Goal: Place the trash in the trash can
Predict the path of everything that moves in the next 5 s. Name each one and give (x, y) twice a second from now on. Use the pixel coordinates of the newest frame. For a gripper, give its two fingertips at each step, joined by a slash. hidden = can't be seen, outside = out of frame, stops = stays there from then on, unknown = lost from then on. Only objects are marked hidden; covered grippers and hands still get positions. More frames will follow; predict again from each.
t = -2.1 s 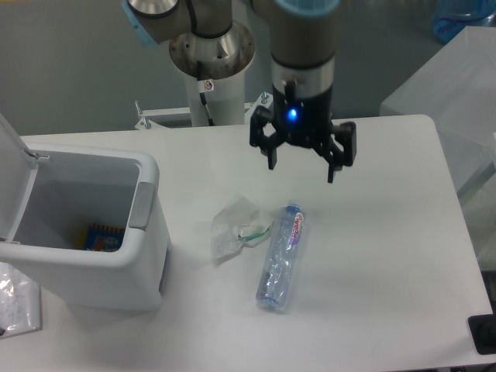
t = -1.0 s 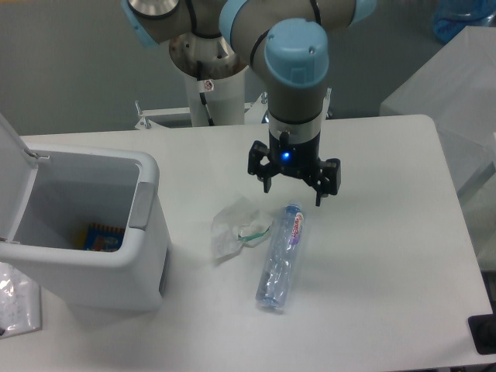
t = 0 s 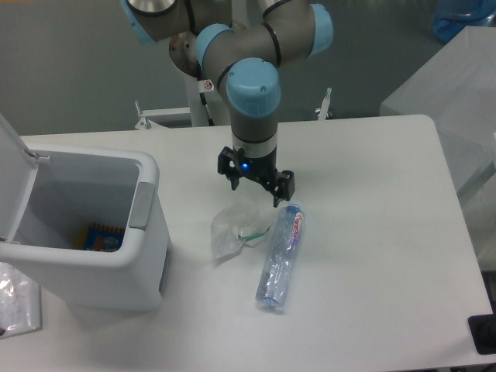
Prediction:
crumpled white and green plastic wrapper: (239, 229) (239, 229) (238, 230) (237, 232) (236, 233) (255, 257) (275, 275) (254, 263) (171, 231) (88, 199) (83, 204)
gripper: (275, 203)/(237, 188) (261, 206)/(228, 184) (252, 211)/(223, 190) (239, 204)/(239, 204) (244, 208)/(244, 208) (262, 226)/(262, 226) (290, 236)/(290, 236) (256, 199)/(256, 199) (133, 147)/(133, 147) (91, 147)/(91, 147) (94, 160)/(85, 155)

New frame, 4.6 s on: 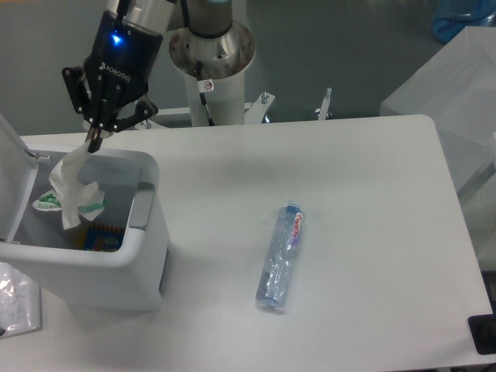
crumpled white and green plastic wrapper: (70, 191) (86, 208) (103, 224) (110, 232) stops
gripper: (90, 150)/(90, 150) (103, 162)/(76, 148) (130, 158)/(71, 130) (297, 191)/(240, 183) (348, 233)/(297, 236) (330, 269)/(282, 265) (309, 287)/(264, 281) (293, 292)/(250, 286) (287, 297)/(245, 290) (289, 298)/(248, 290) (288, 295)/(256, 290)

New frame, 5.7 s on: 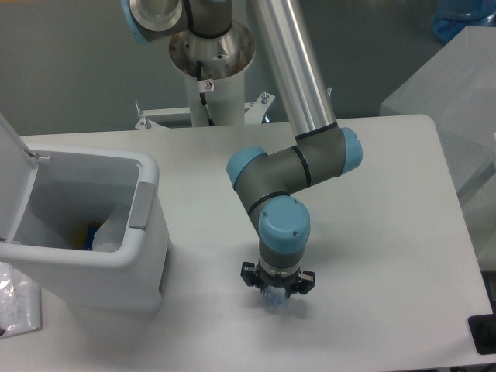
clear plastic bottle: (281, 257) (294, 261) (293, 260) (254, 241) (158, 213) (81, 212) (44, 219) (47, 210) (75, 212) stops
gripper: (288, 295)/(263, 291) (309, 296)/(281, 293) (338, 307)/(299, 307) (294, 271)/(247, 270) (180, 245)/(129, 239) (66, 244)/(17, 232) (51, 249)/(7, 236) (52, 239)/(2, 223) (65, 225)/(4, 206) (184, 235)/(115, 225) (328, 247)/(265, 252)

